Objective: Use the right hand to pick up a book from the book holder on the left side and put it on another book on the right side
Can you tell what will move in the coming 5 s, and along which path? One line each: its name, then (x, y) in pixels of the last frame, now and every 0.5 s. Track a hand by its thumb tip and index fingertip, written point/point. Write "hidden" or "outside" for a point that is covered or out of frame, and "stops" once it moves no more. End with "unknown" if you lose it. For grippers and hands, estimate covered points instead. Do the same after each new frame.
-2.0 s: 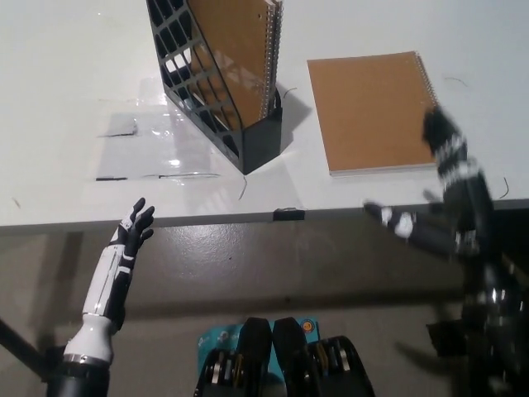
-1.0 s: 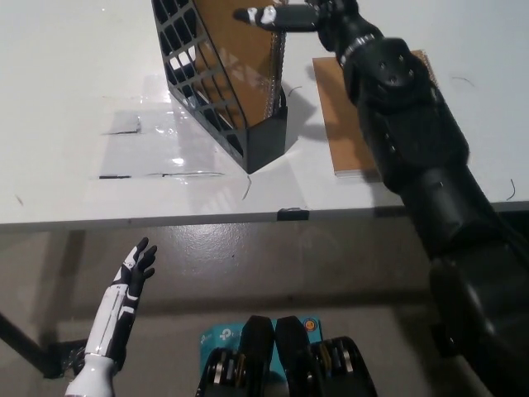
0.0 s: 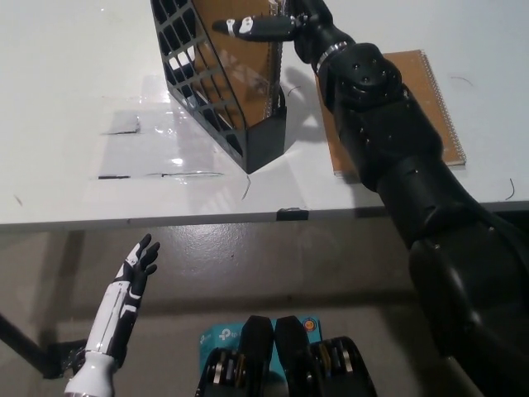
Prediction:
brown spiral notebook: (231, 50) (231, 50) (226, 51) (225, 51) (229, 44) (231, 32) (231, 13) (241, 5) (303, 2) (395, 2) (458, 2)
left hand: (139, 244)/(149, 235) (142, 239)/(152, 230) (143, 235)/(154, 227) (144, 232)/(154, 224) (144, 235)/(154, 227) (145, 237)/(155, 229) stops
right hand: (212, 26)/(269, 0) (218, 27)/(262, 0) (228, 16)/(255, 0) (247, 4)/(264, 0) (268, 0)/(284, 0) (279, 0)/(294, 0) outside outside outside outside outside

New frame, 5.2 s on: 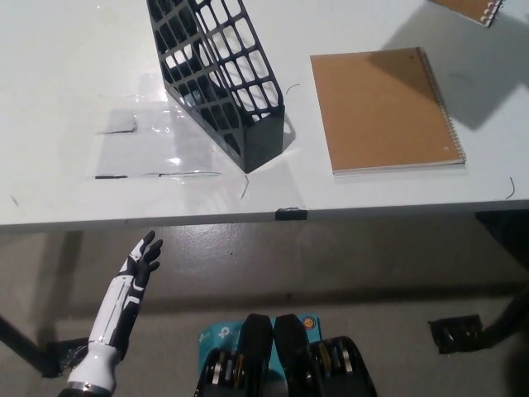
brown spiral notebook: (471, 3) (397, 4) (401, 25) (409, 50) (409, 66) (410, 94) (395, 104) (361, 116) stops
left hand: (143, 240)/(153, 232) (140, 236)/(150, 227) (139, 231)/(149, 223) (138, 230)/(148, 222) (138, 229)/(148, 221) (138, 228)/(148, 220) (138, 225)/(149, 216) (139, 222)/(150, 213) (141, 216)/(151, 207) (143, 201)/(155, 188) (145, 194)/(157, 182)
right hand: outside outside outside (453, 0)/(465, 0) (454, 0)/(465, 0) (448, 18)/(460, 29) (437, 21)/(452, 33) (431, 1)/(488, 0) (438, 0)/(488, 0) (421, 24)/(469, 0) (415, 126)/(463, 63)

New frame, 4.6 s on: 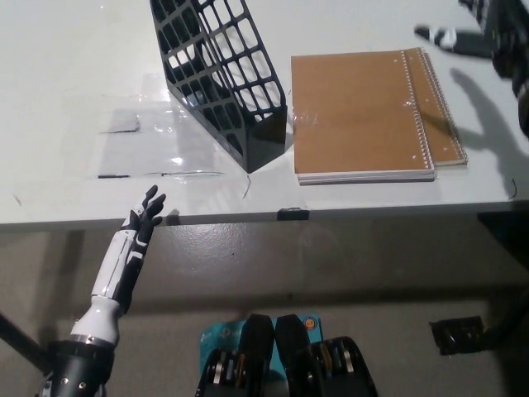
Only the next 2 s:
left hand: (144, 199)/(156, 186) (145, 192)/(157, 180) (144, 191)/(156, 180) (145, 213)/(157, 202) (150, 238)/(162, 231)
right hand: (415, 30)/(463, 0) (415, 150)/(463, 79) (393, 235)/(437, 140) (358, 275)/(392, 190) (354, 309)/(384, 232)

